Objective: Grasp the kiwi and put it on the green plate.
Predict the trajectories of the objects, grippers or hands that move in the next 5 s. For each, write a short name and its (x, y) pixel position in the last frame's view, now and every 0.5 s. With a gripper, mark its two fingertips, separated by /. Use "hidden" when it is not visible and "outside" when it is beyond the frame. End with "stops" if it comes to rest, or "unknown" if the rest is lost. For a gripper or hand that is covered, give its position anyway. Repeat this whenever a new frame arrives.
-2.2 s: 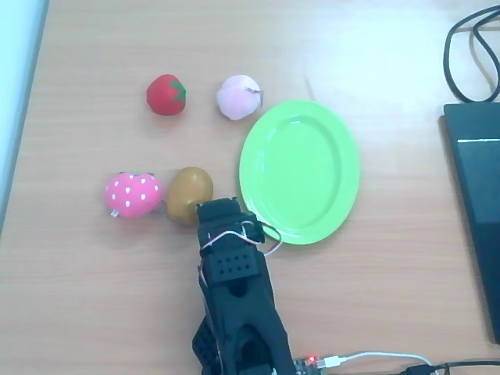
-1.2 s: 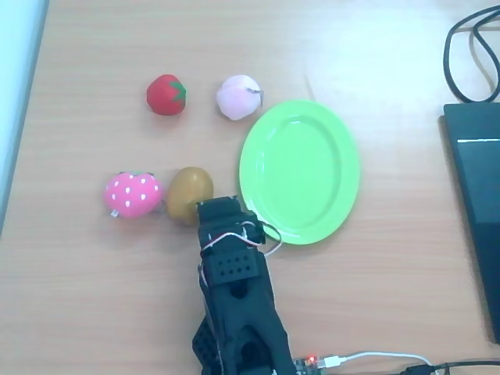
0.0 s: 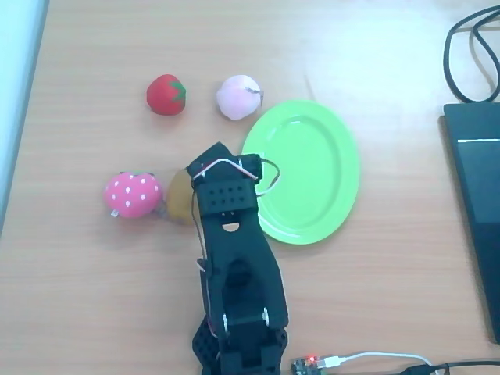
brown kiwi: (189, 196) (189, 196) (189, 196) (189, 196) (193, 196) (198, 194) (202, 190) (207, 185) (215, 179) (242, 168) (269, 158)
gripper: (227, 190)/(227, 190) (222, 191)/(221, 191) (217, 186)/(174, 177) (218, 191)/(175, 183) (221, 201)/(179, 193) (226, 204)/(185, 195) (230, 201)/(192, 194) (231, 198)/(197, 191) (230, 184)/(196, 176) (240, 164)/(206, 151) (278, 170)/(257, 141)

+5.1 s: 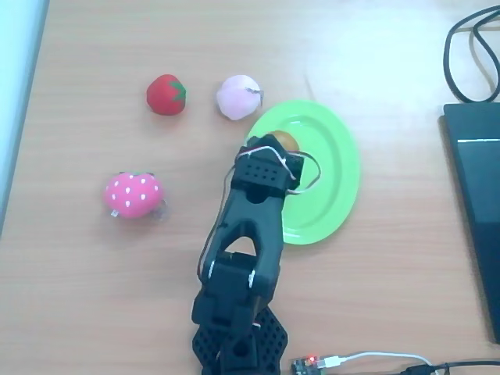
brown kiwi: (274, 155) (288, 173) (283, 176) (282, 176) (282, 180) (282, 181) (280, 175) stops
gripper: (284, 178)/(265, 148) (295, 200)/(284, 168) (291, 203)/(277, 164) (283, 197)/(263, 151) (261, 194)/(233, 150) (233, 180)/(227, 172) (219, 161)/(218, 160) (220, 176)/(220, 175) (223, 201)/(223, 201) (227, 213)/(227, 213) (232, 236)/(232, 236)

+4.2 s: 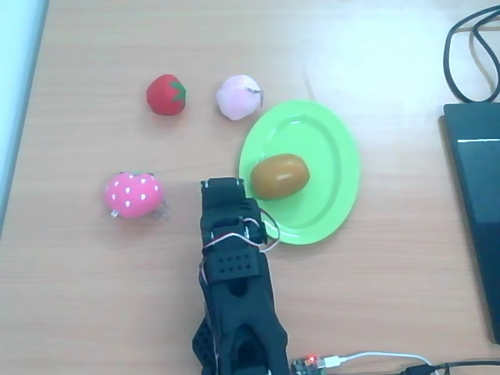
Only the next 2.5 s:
gripper: (225, 209)/(226, 208) (230, 228)/(230, 228) (232, 236)/(232, 236) stops

